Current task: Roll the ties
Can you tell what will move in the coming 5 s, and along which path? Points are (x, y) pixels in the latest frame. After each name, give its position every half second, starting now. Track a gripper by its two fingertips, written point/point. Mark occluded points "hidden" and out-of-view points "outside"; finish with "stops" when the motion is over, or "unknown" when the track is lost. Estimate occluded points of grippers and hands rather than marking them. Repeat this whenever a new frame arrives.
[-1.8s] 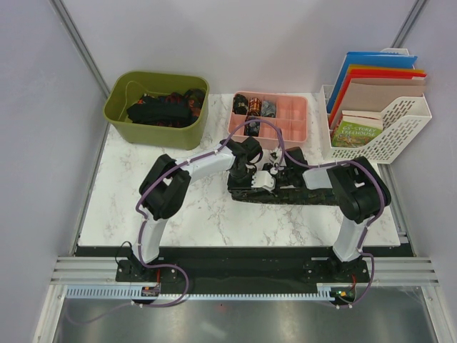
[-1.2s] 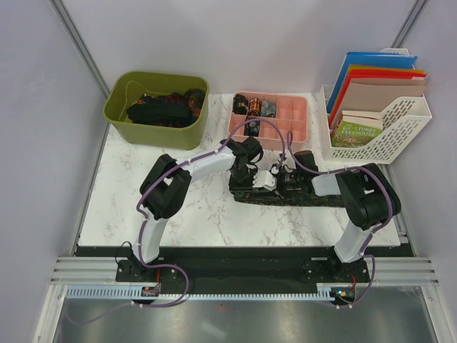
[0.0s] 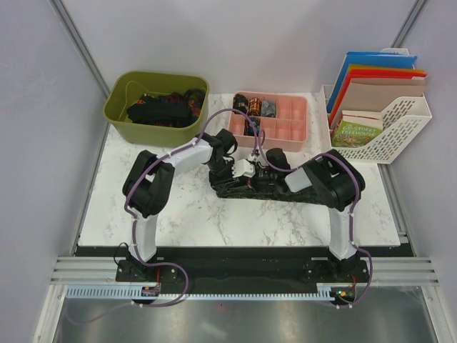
robot's left gripper: (222, 189)/(222, 194) (220, 189)/(220, 194) (221, 190)/(222, 195) (220, 188)/(221, 201) (225, 182)/(226, 202) (229, 186)/(230, 198) (230, 187)/(230, 196) (217, 178)/(218, 195) (221, 178)/(222, 195) (227, 180)/(227, 195) (224, 189)/(224, 197)
robot's right gripper: (230, 189)/(230, 189) (228, 186)/(231, 190) (232, 189)/(232, 189) (237, 193)/(237, 193) (237, 193)/(237, 193) (237, 192)/(237, 192) (240, 192)/(240, 192) (240, 190)/(240, 190) (236, 189)/(236, 189) (233, 190)/(233, 190) (230, 193)/(231, 194)

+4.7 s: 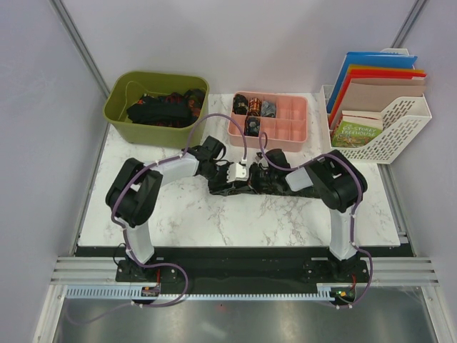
robot's left gripper: (227, 184)/(227, 195) (224, 189)/(224, 197) (224, 189)/(223, 197) (223, 188)/(223, 196) (214, 182)/(214, 196) (219, 182)/(220, 191) (234, 183)/(234, 191) (234, 183)/(235, 191) (238, 182)/(238, 189) stops
robot's right gripper: (233, 191)/(233, 191) (230, 192)/(232, 194) (233, 191)/(233, 192) (232, 189)/(232, 189) (232, 190)/(232, 190) (231, 190)/(231, 190) (231, 190)/(231, 190) (235, 188)/(235, 188) (239, 186)/(240, 186) (245, 184)/(248, 186) (242, 177)/(246, 182)

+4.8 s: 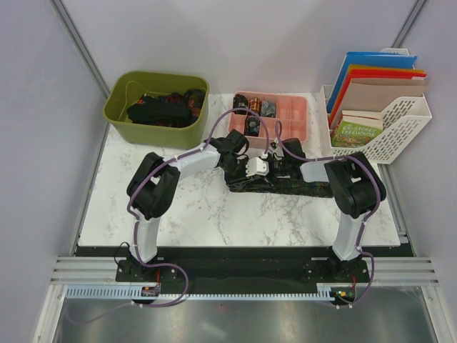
dark patterned tie: (287, 186) (287, 186) (287, 186) (287, 186) (288, 186) (284, 188) (280, 189) stops
robot's left gripper: (239, 183)/(239, 189) (239, 183)/(239, 189) (239, 182)/(239, 189) (239, 181)/(239, 192) (234, 172)/(235, 188) (228, 183)/(229, 199) (229, 184)/(230, 195) (237, 183)/(237, 192) (237, 185)/(237, 194) stops
robot's right gripper: (244, 179)/(248, 184) (242, 180)/(245, 183) (245, 183)/(245, 183) (248, 184)/(248, 184) (251, 185)/(251, 185) (244, 191)/(244, 191) (241, 192)/(241, 192) (239, 191)/(239, 191) (238, 191)/(239, 191) (243, 189)/(246, 192) (246, 187)/(250, 192)

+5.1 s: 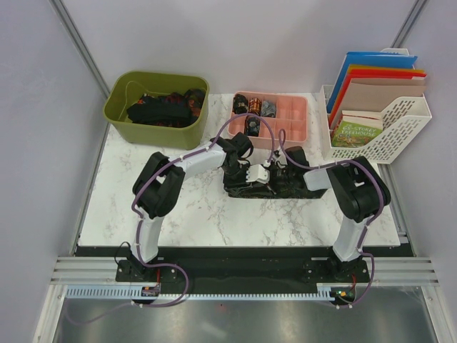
robot's left gripper: (236, 188)/(236, 196) (236, 188)/(236, 196) (236, 188)/(236, 196) (230, 175)/(231, 190) (231, 173)/(233, 192) (238, 181)/(238, 199) (236, 188)/(236, 196) (236, 188)/(236, 196) (235, 188)/(235, 196) (225, 183)/(225, 197) (226, 182)/(226, 194)
robot's right gripper: (246, 186)/(250, 191) (242, 185)/(246, 190) (244, 188)/(244, 188) (248, 191)/(248, 191) (248, 191)/(248, 191) (241, 193)/(241, 193) (240, 192)/(241, 193) (243, 190)/(245, 192) (241, 191)/(242, 192) stops

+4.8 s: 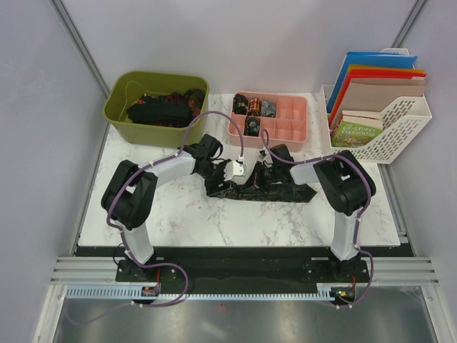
robot's left gripper: (224, 182)/(224, 197) (232, 182)/(232, 193) (239, 186)/(239, 195) (239, 188)/(240, 196) (240, 190)/(240, 198) (240, 190)/(240, 198) (240, 190)/(240, 198) (240, 190)/(240, 198) (240, 190)/(240, 198) (241, 189)/(240, 198) (236, 179)/(236, 195)
robot's right gripper: (241, 192)/(241, 192) (241, 192)/(241, 192) (241, 192)/(241, 192) (241, 192)/(241, 192) (245, 190)/(246, 191) (248, 186)/(251, 189) (247, 186)/(251, 190) (250, 187)/(253, 192) (247, 188)/(249, 192) (250, 191)/(250, 191) (255, 192)/(255, 192)

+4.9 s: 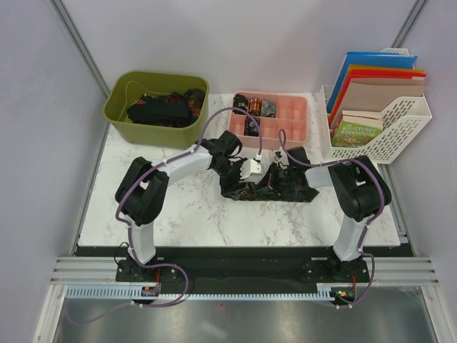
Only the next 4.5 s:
robot's left gripper: (238, 183)/(237, 199) (239, 177)/(240, 196) (245, 184)/(245, 195) (256, 187)/(256, 196) (255, 188)/(255, 197) (256, 191)/(256, 199) (257, 191)/(256, 200) (257, 192)/(256, 200) (258, 191)/(257, 202) (251, 186)/(251, 203)
robot's right gripper: (253, 191)/(253, 191) (255, 193)/(255, 193) (255, 193)/(255, 193) (255, 194)/(255, 194) (255, 193)/(256, 194) (262, 191)/(264, 194) (267, 189)/(270, 193) (264, 189)/(267, 193) (267, 195)/(267, 195) (270, 197)/(270, 197)

